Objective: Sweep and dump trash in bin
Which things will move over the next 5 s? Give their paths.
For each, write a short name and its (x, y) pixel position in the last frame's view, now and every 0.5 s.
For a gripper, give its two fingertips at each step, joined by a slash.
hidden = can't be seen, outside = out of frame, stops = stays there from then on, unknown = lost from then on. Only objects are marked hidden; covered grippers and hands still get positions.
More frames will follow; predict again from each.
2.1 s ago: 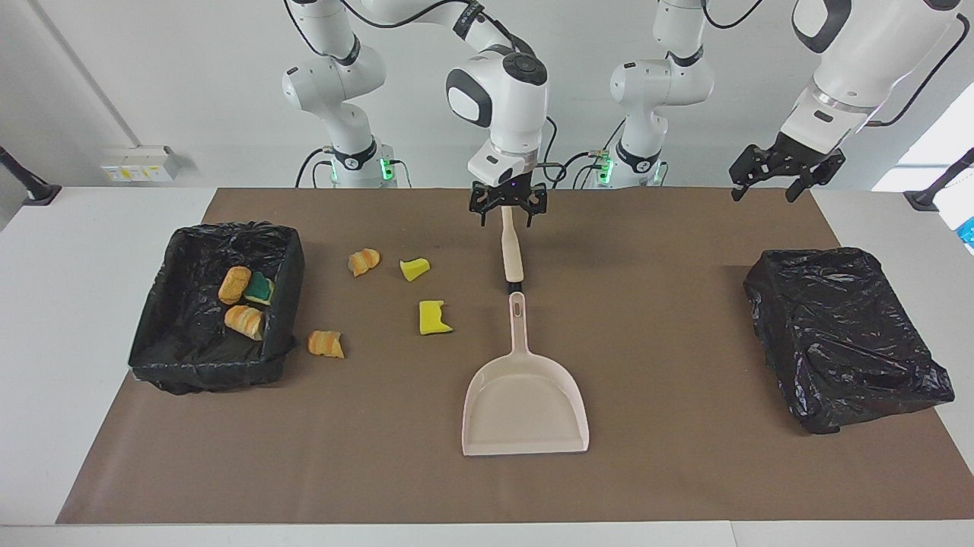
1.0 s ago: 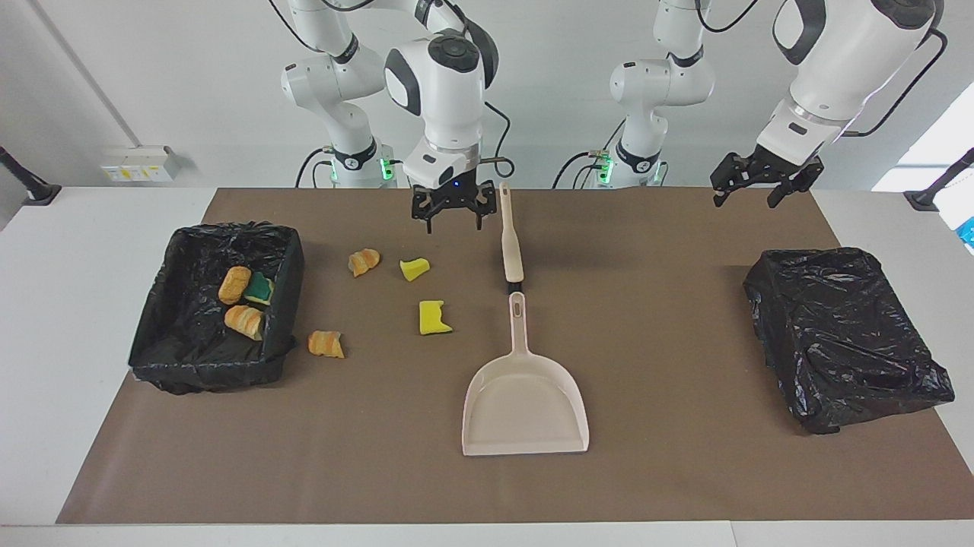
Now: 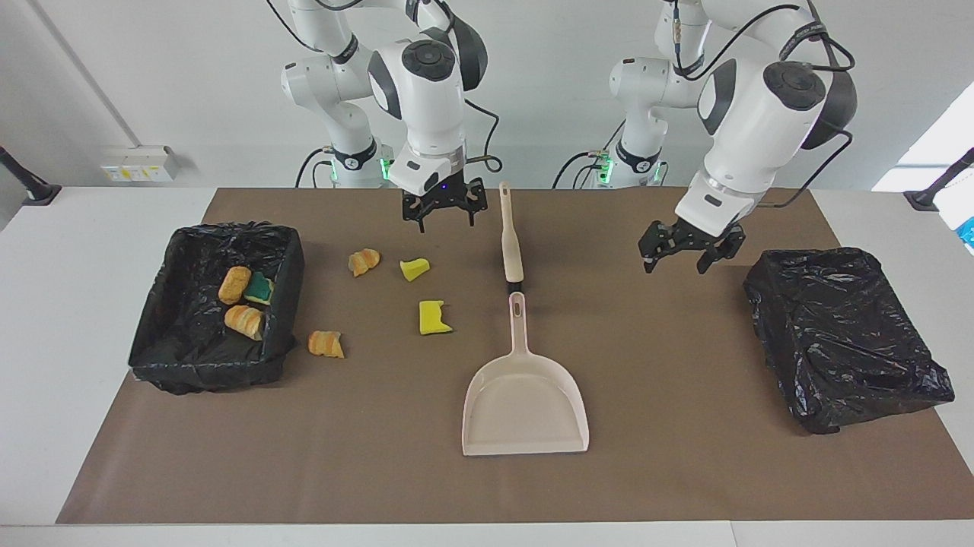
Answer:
pink dustpan: (524, 397) (524, 397) (524, 397) (524, 397) (523, 397) (540, 395) (579, 389) (613, 367) (632, 322) (632, 309) (628, 307)
robot's left gripper: (647, 271)/(696, 271) (547, 303)/(594, 306) (505, 315)/(549, 320) (491, 320)/(533, 325) (502, 318)/(529, 321) (522, 318)/(536, 319) (602, 302)/(617, 308) (683, 270)/(695, 281) (710, 264)/(718, 278) (705, 273)/(713, 286) (702, 272)/(709, 284)
robot's right gripper: (424, 230)/(469, 224) (423, 230)/(468, 224) (423, 230)/(468, 224) (423, 230)/(468, 224) (424, 230)/(468, 224) (424, 230)/(468, 224) (424, 232)/(469, 226) (456, 227)/(498, 221) (493, 214)/(531, 210) (501, 214)/(536, 211) (502, 217)/(527, 216)

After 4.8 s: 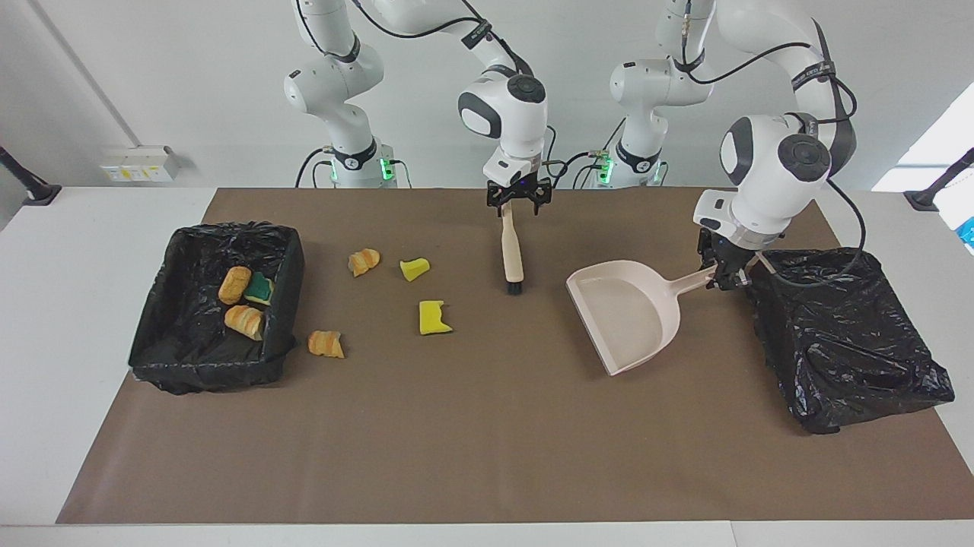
pink dustpan: (629, 308) (627, 306) (623, 304) (606, 300) (593, 299) (572, 299) (554, 300) (544, 301) stops
beige hand brush: (511, 246) (511, 247) (509, 248) (459, 245) (426, 244) (382, 241) (384, 254) (384, 274) (359, 287) (345, 307) (363, 314)
small croissant piece: (364, 261) (364, 261) (364, 261) (364, 261) (364, 262) (365, 263) (386, 277) (409, 295) (414, 301) (414, 301) (426, 297)
striped croissant piece: (326, 343) (326, 343) (326, 343) (326, 343) (326, 343) (326, 343) (326, 343) (326, 343) (326, 343) (327, 343) (366, 330)
robot's left gripper: (702, 273)/(710, 286) (702, 271)/(709, 283) (697, 271)/(704, 283) (683, 274)/(689, 286) (667, 270)/(672, 282) (642, 274)/(646, 286) (621, 269)/(626, 280) (612, 267)/(617, 278) stops
robot's right gripper: (501, 215)/(532, 214) (504, 218)/(523, 217) (503, 218)/(513, 218) (464, 210)/(474, 213) (418, 208)/(427, 214) (384, 204)/(393, 210) (404, 222)/(413, 226) (415, 232)/(426, 235) (324, 262)/(336, 264) (321, 286)/(332, 286) (390, 265)/(401, 261)

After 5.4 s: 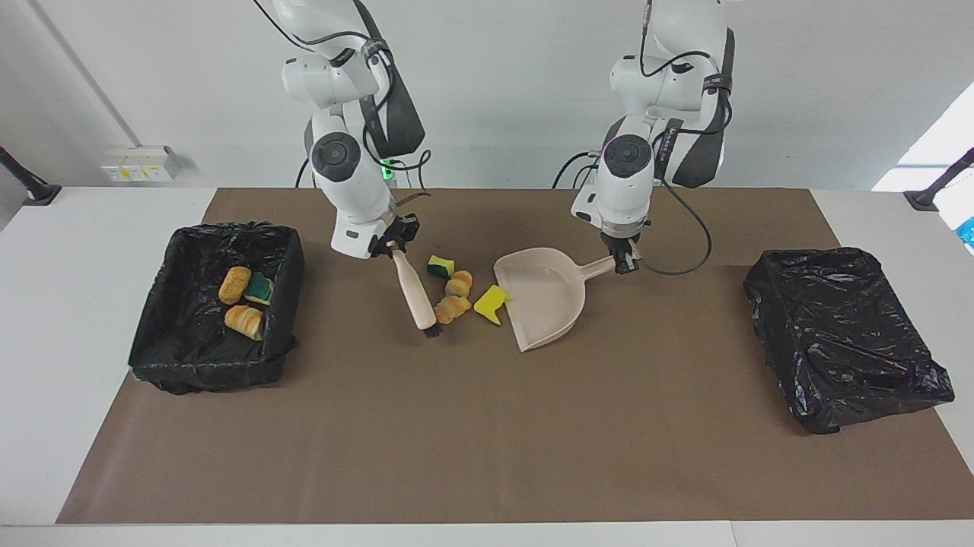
pink dustpan: (543, 293) (543, 293) (543, 293) (543, 293) (543, 293) (543, 293) (539, 294) (561, 308) (637, 312) (720, 296) (797, 277)
beige hand brush: (414, 290) (387, 280) (405, 279) (430, 278) (469, 277) (505, 273) (477, 266) (456, 262) (481, 245) (509, 232) (516, 234)
small croissant piece: (458, 286) (458, 286) (458, 286) (472, 285) (513, 283) (546, 280) (547, 280) (566, 291) (635, 292) (715, 277) (794, 263)
striped croissant piece: (450, 308) (449, 308) (449, 308) (461, 308) (494, 307) (523, 306) (525, 306) (550, 322) (630, 327) (712, 308) (781, 284)
small yellow-green sponge piece: (441, 266) (441, 266) (442, 266) (450, 266) (472, 266) (504, 273) (515, 278) (535, 290) (605, 295) (685, 277) (761, 256)
notched yellow sponge piece: (490, 304) (490, 304) (490, 304) (501, 304) (532, 304) (555, 303) (554, 302) (580, 313) (659, 316) (744, 301) (821, 287)
robot's left gripper: (614, 260)/(619, 271) (614, 260)/(619, 271) (614, 260)/(619, 271) (613, 260)/(619, 271) (613, 259)/(619, 271) (612, 259)/(618, 270) (605, 258)/(611, 269) (633, 265)/(642, 276) (713, 257)/(726, 267) (815, 236)/(827, 247) (913, 238)/(926, 250)
robot's right gripper: (392, 255)/(402, 250) (374, 241)/(384, 238) (405, 237)/(415, 236) (434, 244)/(444, 245) (487, 240)/(498, 239) (510, 227)/(520, 225) (449, 222)/(460, 221) (442, 222)/(453, 220) (480, 202)/(491, 201) (503, 200)/(512, 199) (507, 203)/(516, 203)

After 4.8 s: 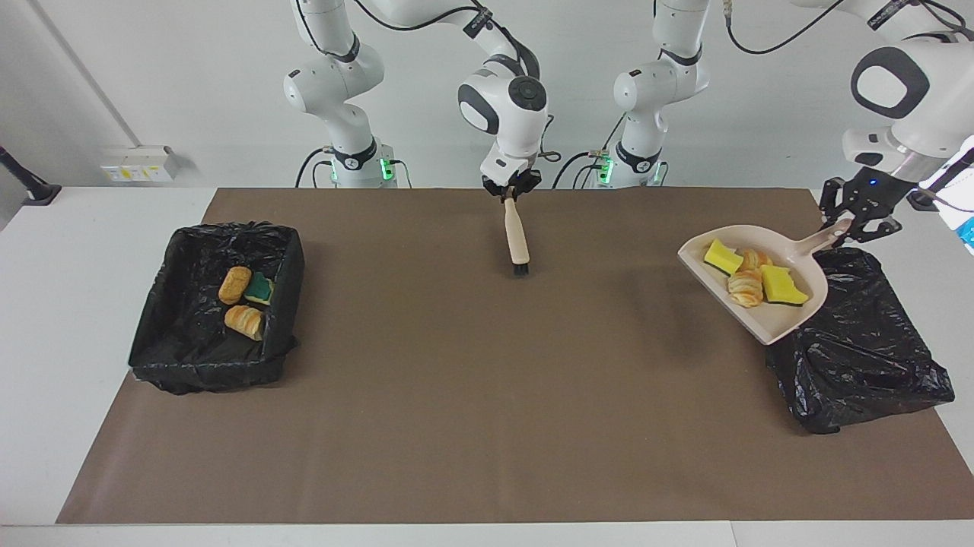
pink dustpan: (758, 278) (839, 278) (889, 286) (905, 303) (933, 304) (936, 306) (895, 331) (871, 342) (826, 346) (729, 343) (627, 359)
small croissant piece: (753, 263) (839, 263) (884, 267) (866, 287) (831, 311) (831, 311) hidden hidden hidden (831, 311) (831, 311)
striped croissant piece: (746, 287) (820, 282) (859, 291) (842, 311) (808, 321) (808, 321) hidden hidden hidden (808, 321) (808, 321)
small yellow-green sponge piece: (723, 257) (803, 256) (846, 263) (834, 280) (816, 290) (816, 290) (816, 290) (816, 290) hidden (816, 290) (816, 290)
notched yellow sponge piece: (782, 286) (863, 288) (904, 293) (892, 315) (866, 344) (869, 346) hidden hidden hidden (869, 346) (869, 346)
robot's left gripper: (874, 231)/(887, 243) (945, 236)/(958, 248) outside outside outside outside outside (913, 257)/(937, 265) (789, 249)/(809, 256) (683, 254)/(700, 257) (604, 279)/(620, 280)
robot's right gripper: (503, 203)/(513, 202) (507, 202)/(519, 202) (487, 194)/(526, 193) (437, 198)/(481, 192) (356, 218)/(405, 207) (294, 231)/(346, 225) (230, 226)/(284, 225) (222, 199)/(276, 199) stops

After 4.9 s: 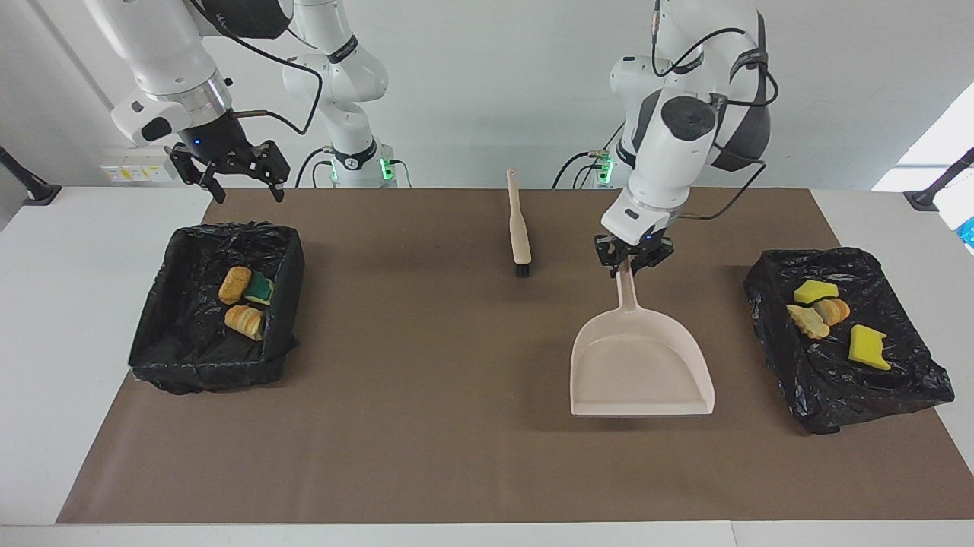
pink dustpan: (639, 357) (558, 369) (516, 369) stops
robot's left gripper: (617, 274)/(633, 274) (552, 289)/(567, 291) (521, 294)/(535, 297) (516, 297)/(532, 300) (513, 289)/(555, 296) (588, 273)/(635, 275) (680, 247)/(729, 247) (746, 221)/(797, 219) (747, 200)/(798, 199) stops

